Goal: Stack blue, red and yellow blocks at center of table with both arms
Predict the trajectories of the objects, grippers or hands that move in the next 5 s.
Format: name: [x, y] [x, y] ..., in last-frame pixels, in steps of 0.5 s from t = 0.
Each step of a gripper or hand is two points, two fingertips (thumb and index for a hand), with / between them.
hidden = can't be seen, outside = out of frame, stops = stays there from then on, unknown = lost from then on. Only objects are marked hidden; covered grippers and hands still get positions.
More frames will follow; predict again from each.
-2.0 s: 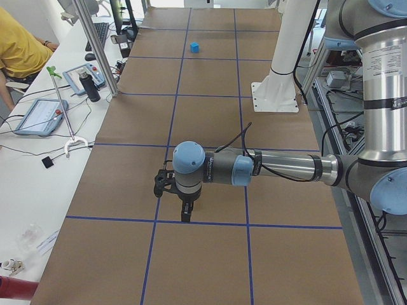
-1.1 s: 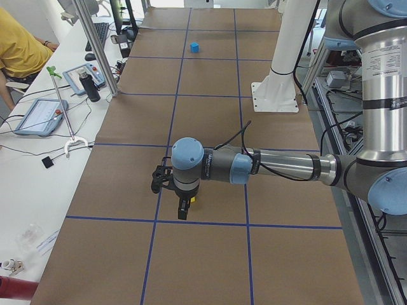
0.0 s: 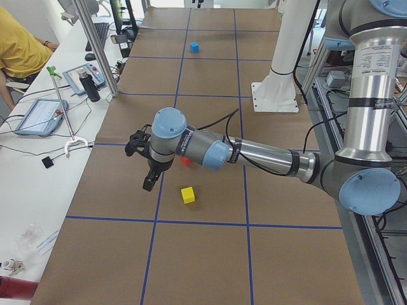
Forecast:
blue block: [195, 48] [195, 48] [195, 48] [195, 48] [193, 48] [188, 50] [187, 61] [188, 75] [189, 87] [192, 92] [192, 92]
robot's right gripper: [199, 8]/[194, 3] [201, 29]/[195, 25] [200, 42]/[196, 37] [201, 49]/[196, 44] [200, 54]/[196, 49] [193, 55]/[190, 52] [189, 65]/[187, 62] [191, 81]/[191, 77] [194, 93]/[194, 88] [196, 97]/[195, 89] [190, 92]/[189, 84]

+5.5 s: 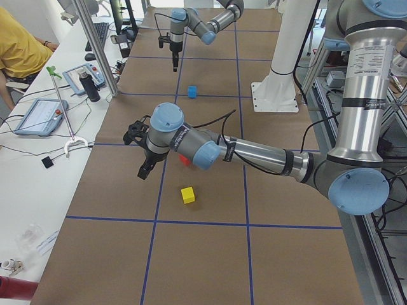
red block: [186, 158] [186, 158] [186, 158] [186, 158] [186, 158] [187, 156] [188, 140] [186, 113] [185, 90] [188, 87] [191, 84]
robot's left gripper: [144, 175]/[157, 157] [156, 160]/[167, 145] [169, 155]/[180, 143] [176, 156]/[188, 145] [178, 158]/[190, 148] [181, 161]/[190, 153] [179, 147]/[186, 141] [173, 118]/[176, 110] [183, 93]/[184, 87] [188, 87]/[188, 81] [188, 90]/[189, 84]
robot's right gripper: [175, 72]/[175, 64] [169, 45]/[167, 38] [174, 19]/[170, 14] [180, 13]/[176, 7] [180, 13]/[176, 7] [180, 13]/[176, 7] [183, 14]/[179, 8] [191, 13]/[189, 8] [194, 10]/[193, 5] stops

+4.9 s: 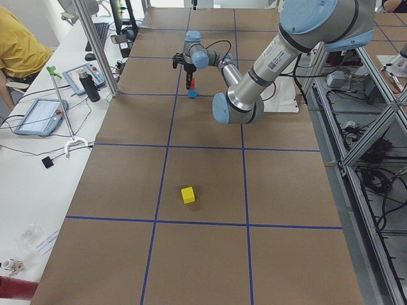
hand on the right: outside outside outside outside outside outside outside outside outside [51, 31]/[56, 33] [53, 40]/[58, 43]
robot's left gripper: [188, 89]/[189, 84] [189, 90]/[189, 84] [190, 90]/[190, 85] [189, 91]/[190, 85] [190, 90]/[191, 85] [190, 91]/[191, 84] [189, 87]/[191, 78] [183, 92]/[189, 82] [166, 129]/[177, 119] [170, 175]/[183, 162] [169, 197]/[182, 183]

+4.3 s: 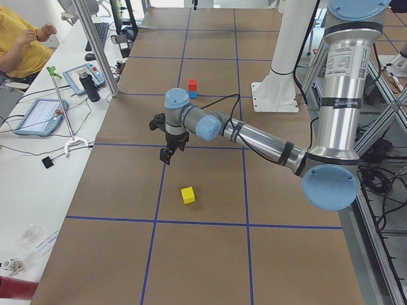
yellow block: [188, 195] [188, 195] [188, 195] [188, 195] [188, 195] [188, 195] [187, 191] [179, 159] [173, 129] [179, 108] [184, 87]
hand on the left: [31, 30]/[36, 34] [37, 32]/[42, 36] [40, 32]/[45, 37] [40, 32]/[45, 37] [39, 32]/[45, 37] [39, 33]/[45, 38] [38, 33]/[44, 38] [35, 34]/[41, 39] [33, 35]/[39, 40] [34, 33]/[40, 38] [36, 31]/[40, 36]
hand on the right: [50, 28]/[55, 30] [52, 37]/[58, 40] [53, 43]/[58, 47] [48, 44]/[53, 48] [44, 44]/[47, 48] [41, 43]/[40, 47] [37, 43]/[34, 47] [35, 45]/[34, 50] [34, 48]/[33, 53] stops
robot's left gripper: [168, 163]/[181, 151] [170, 194]/[183, 180] [174, 197]/[182, 180] [179, 202]/[180, 183] [184, 202]/[183, 185] [189, 203]/[188, 186] [191, 202]/[190, 191] [187, 185]/[187, 176] [177, 133]/[179, 125] [187, 93]/[189, 87] [192, 80]/[193, 74]

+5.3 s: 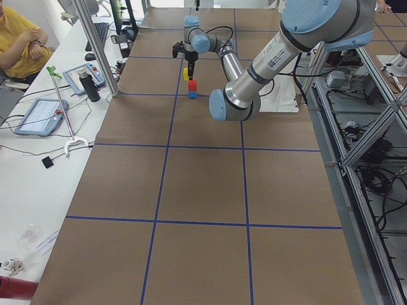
hand on the left: [36, 29]/[41, 34] [35, 36]/[39, 42] [33, 43]/[38, 49] [35, 43]/[41, 47] [37, 42]/[43, 44] [33, 38]/[38, 37] [35, 38]/[39, 38] [36, 39]/[41, 40] stops
hand on the right: [31, 50]/[32, 57] [33, 48]/[35, 54] [35, 45]/[38, 52] [23, 38]/[20, 42] [11, 32]/[4, 33] [11, 29]/[4, 29] [13, 31]/[6, 32] [14, 33]/[8, 34] stops
robot's left gripper: [191, 81]/[192, 75] [190, 84]/[191, 79] [192, 84]/[193, 79] [194, 84]/[195, 79] [195, 85]/[195, 79] [195, 85]/[195, 79] [195, 84]/[196, 74] [191, 76]/[193, 67] [174, 98]/[181, 87] [157, 151]/[168, 137] [162, 216]/[174, 196]

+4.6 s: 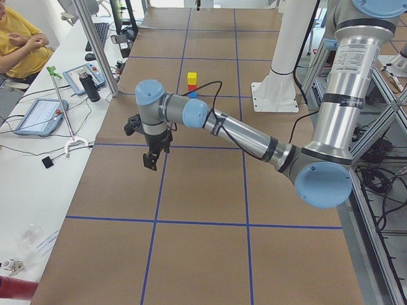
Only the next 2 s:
robot's left gripper: [155, 170]/[167, 154] [165, 222]/[177, 202] [173, 232]/[184, 210] [177, 236]/[186, 214] [181, 239]/[189, 216]

